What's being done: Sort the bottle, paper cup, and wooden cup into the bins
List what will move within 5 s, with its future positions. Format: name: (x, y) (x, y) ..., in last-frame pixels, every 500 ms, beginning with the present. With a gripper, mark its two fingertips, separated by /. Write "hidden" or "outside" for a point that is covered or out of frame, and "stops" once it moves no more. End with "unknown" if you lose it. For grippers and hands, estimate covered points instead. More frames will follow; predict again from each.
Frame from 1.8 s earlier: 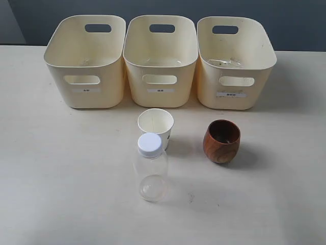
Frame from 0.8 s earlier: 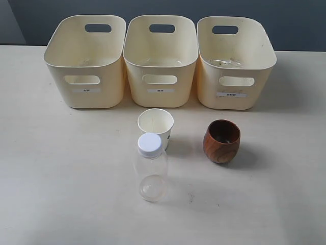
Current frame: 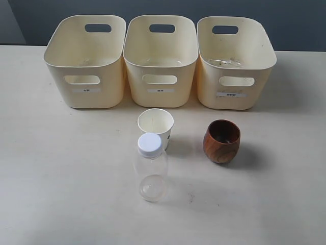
robot's right gripper: outside outside (215, 57)/(215, 57) (162, 107)/(162, 107) (145, 130)/(158, 107) (131, 147)/(156, 109) (131, 157)/(154, 122) (130, 156)/(154, 121) (129, 163)/(153, 129) (133, 162)/(157, 130) (139, 155)/(153, 136)

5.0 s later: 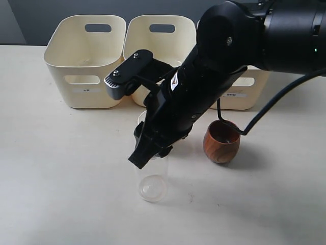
clear plastic bottle with white cap: (151, 167) (151, 165) (150, 131) (178, 57) (249, 6) (242, 12) (235, 30) (228, 48) (226, 56) stops
robot's right gripper: (139, 155)/(153, 136) (139, 155)/(152, 134) (141, 125)/(154, 102) (181, 47)/(202, 22) outside outside (224, 24)/(241, 17) (217, 34)/(233, 28) (220, 42)/(235, 36) (217, 44)/(237, 36) (215, 44)/(237, 36)

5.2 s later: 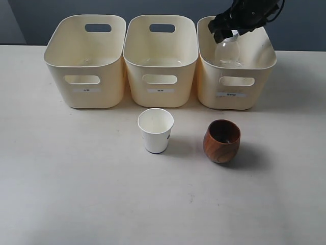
white paper cup: (155, 131) (155, 131) (155, 131) (155, 131) (155, 131) (155, 131) (155, 131) (155, 131) (155, 131) (155, 131) (149, 104)
robot's right gripper: (216, 41)/(238, 33) (228, 31)/(252, 22) outside (185, 69)/(207, 53) (152, 90)/(172, 79) (154, 110)/(172, 98) (155, 117)/(173, 105) (155, 118)/(173, 106) (155, 118)/(174, 107) (155, 123)/(173, 113) (160, 107)/(160, 107)

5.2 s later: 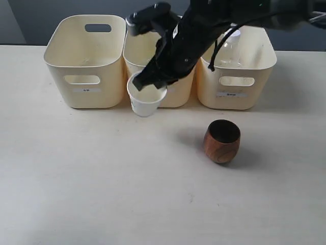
white paper cup: (146, 94) (140, 19) (159, 32) (164, 50) (164, 63) (161, 70) (160, 69) (165, 68) stops
robot's right gripper: (157, 84)/(157, 84) outside (171, 23)/(171, 23) (174, 41)/(174, 41) (173, 55)/(173, 55) (166, 61)/(177, 56) (162, 57)/(173, 53) (169, 35)/(181, 30) outside (188, 75)/(203, 61) (207, 146)/(218, 132)

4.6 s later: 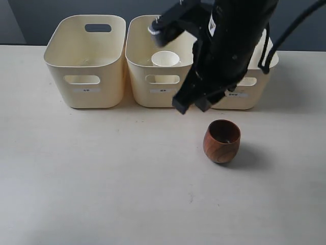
brown wooden cup: (222, 141) (222, 141) (222, 141) (222, 141) (222, 141) (222, 141) (222, 137) (223, 129) (143, 12) (101, 20) hidden
robot's right gripper: (199, 103)/(212, 89) (203, 147)/(214, 134) (205, 148)/(215, 135) (205, 147)/(215, 134) (207, 145)/(218, 133) (206, 145)/(218, 133) (206, 153)/(217, 141) (210, 141)/(212, 138) (126, 18)/(128, 15) (81, 24)/(83, 21) (81, 60)/(83, 57)

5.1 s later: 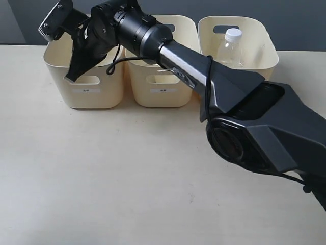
brown wooden cup: hidden (96, 51) (107, 51) (108, 56) (107, 62) (106, 67) (106, 66) (107, 66) (105, 68) stops
robot's right gripper: (81, 58)/(82, 56) (84, 57)/(87, 55) (97, 53)/(99, 52) (88, 57)/(99, 51) (86, 54)/(98, 48) (83, 36)/(94, 30) (74, 31)/(74, 31) outside outside stops

